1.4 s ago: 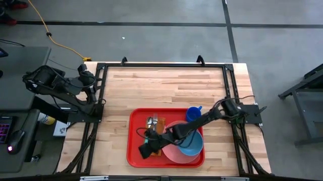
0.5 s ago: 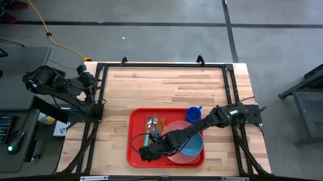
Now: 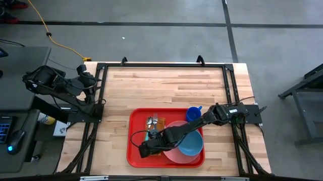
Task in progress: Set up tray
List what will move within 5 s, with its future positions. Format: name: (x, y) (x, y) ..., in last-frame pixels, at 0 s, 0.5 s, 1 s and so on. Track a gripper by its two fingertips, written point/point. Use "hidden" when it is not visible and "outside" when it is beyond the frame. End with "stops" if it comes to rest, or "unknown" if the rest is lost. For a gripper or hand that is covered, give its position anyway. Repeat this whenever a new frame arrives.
robot's right gripper: (152, 151)/(152, 151) (151, 149)/(153, 148) (154, 145)/(158, 143) (154, 143)/(158, 142) (153, 141)/(157, 139) (153, 142)/(157, 140) (154, 144)/(158, 142) (155, 142)/(159, 140) (156, 141)/(157, 141) stops

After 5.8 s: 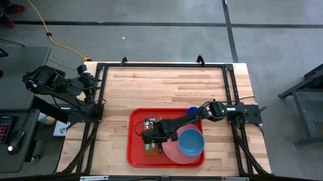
robot's right gripper: (158, 141)/(159, 141) (158, 138)/(159, 138) (158, 136)/(159, 136) (158, 136)/(160, 135) (156, 135)/(161, 135) (156, 133)/(160, 132) (160, 129)/(161, 129) (160, 127)/(160, 127) (160, 122)/(160, 122) (145, 137)/(145, 137) (146, 142)/(146, 142)

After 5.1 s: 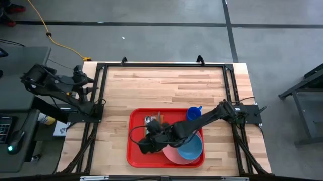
robot's left gripper: (98, 82)/(99, 88) (120, 114)/(119, 120) (136, 131)/(134, 136) (143, 146)/(141, 152) (146, 147)/(145, 148) (147, 147)/(146, 148) (152, 152)/(152, 152) (151, 149)/(151, 149) (147, 149)/(147, 149) (143, 153)/(143, 153) (148, 152)/(148, 152)
robot's right gripper: (145, 138)/(145, 138) (171, 115)/(171, 115) (171, 107)/(171, 107) (171, 103)/(171, 103) (173, 102)/(173, 102) (173, 103)/(173, 103) (173, 105)/(173, 105) (174, 108)/(174, 108) (174, 109)/(174, 109) (174, 109)/(174, 109) (174, 112)/(174, 112)

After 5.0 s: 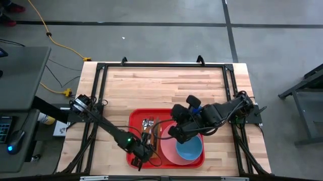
robot's left gripper: (148, 152)/(148, 152) (150, 134)/(150, 134) (146, 123)/(146, 123) (144, 116)/(144, 116) (142, 118)/(142, 118) (144, 117)/(144, 117) (144, 117)/(144, 117) (144, 118)/(144, 118) (143, 119)/(143, 119) (140, 118)/(140, 118) (143, 119)/(143, 119)
robot's right gripper: (174, 112)/(174, 112) (176, 116)/(176, 116) (180, 114)/(180, 114) stops

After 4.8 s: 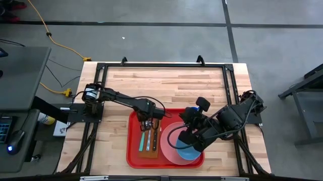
red tray: (166, 138) (166, 138) (164, 138) (160, 137) stops
pink plate: (181, 143) (181, 143) (179, 142) (175, 141) stops
light blue bowl: (189, 146) (189, 146) (187, 145) (184, 143) stops
dark blue cup: (193, 114) (193, 114) (191, 114) (187, 112) stops
spoon with teal handle: (143, 135) (143, 135) (141, 136) (137, 136) stops
metal fork: (149, 133) (149, 133) (147, 133) (143, 132) stops
knife with dark handle: (156, 133) (156, 133) (153, 133) (149, 131) stops
orange-brown napkin: (149, 138) (149, 138) (147, 138) (144, 137) stops
robot's left gripper: (141, 118)/(141, 118) (144, 120)/(144, 120) (140, 122)/(140, 122) (136, 119)/(136, 119) (135, 118)/(135, 118) (148, 113)/(149, 116) (139, 106)/(140, 108) (121, 115)/(122, 116) (116, 112)/(117, 113) (119, 121)/(119, 122) (122, 140)/(123, 140)
robot's right gripper: (180, 115)/(180, 115) (180, 115)/(180, 115) (180, 115)/(180, 115) (180, 115)/(180, 115) (180, 114)/(180, 114) (180, 112)/(180, 112) (198, 104)/(198, 104) (217, 109)/(217, 109) (219, 105)/(219, 105) (217, 97)/(217, 97) (216, 95)/(216, 95)

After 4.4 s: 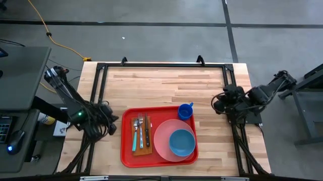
robot's left gripper: (118, 116)/(119, 116) (123, 139)/(123, 139) (131, 145)/(131, 146) (132, 147)/(132, 148) (132, 148)/(132, 148) (133, 148)/(134, 149) (141, 146)/(141, 147) (149, 125)/(150, 128) (121, 92)/(122, 94) (110, 84)/(111, 87) (121, 103)/(122, 105)
robot's right gripper: (217, 97)/(217, 97) (216, 95)/(216, 95) (215, 95)/(215, 95) (215, 95)/(215, 95) (215, 95)/(215, 95) (215, 95)/(215, 95) (215, 94)/(215, 94) (217, 90)/(217, 90) (225, 77)/(225, 77) (226, 75)/(226, 75) (216, 81)/(216, 81)

